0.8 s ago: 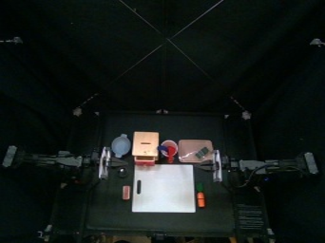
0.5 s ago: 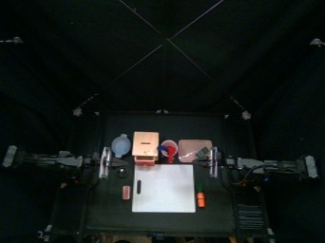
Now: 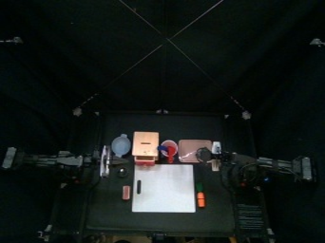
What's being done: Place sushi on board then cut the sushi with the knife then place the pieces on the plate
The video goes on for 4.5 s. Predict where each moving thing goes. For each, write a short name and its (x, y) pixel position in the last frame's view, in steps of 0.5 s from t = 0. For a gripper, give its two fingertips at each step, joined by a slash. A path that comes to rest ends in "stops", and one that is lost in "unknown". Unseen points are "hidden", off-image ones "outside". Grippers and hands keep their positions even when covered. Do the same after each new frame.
green sushi roll: (202, 153) (202, 153) hidden hidden hidden hidden (200, 153) (194, 165) (188, 176) (183, 188)
robot's left gripper: (126, 161)/(126, 161) (126, 159)/(126, 159) stops
robot's right gripper: (203, 155)/(203, 155) (204, 163)/(204, 151) (202, 159)/(200, 149) (201, 157)/(199, 147) (200, 158)/(199, 147) (200, 156)/(199, 148) (198, 156)/(200, 148) (193, 169)/(198, 163) (187, 175)/(194, 173) (177, 184)/(186, 183)

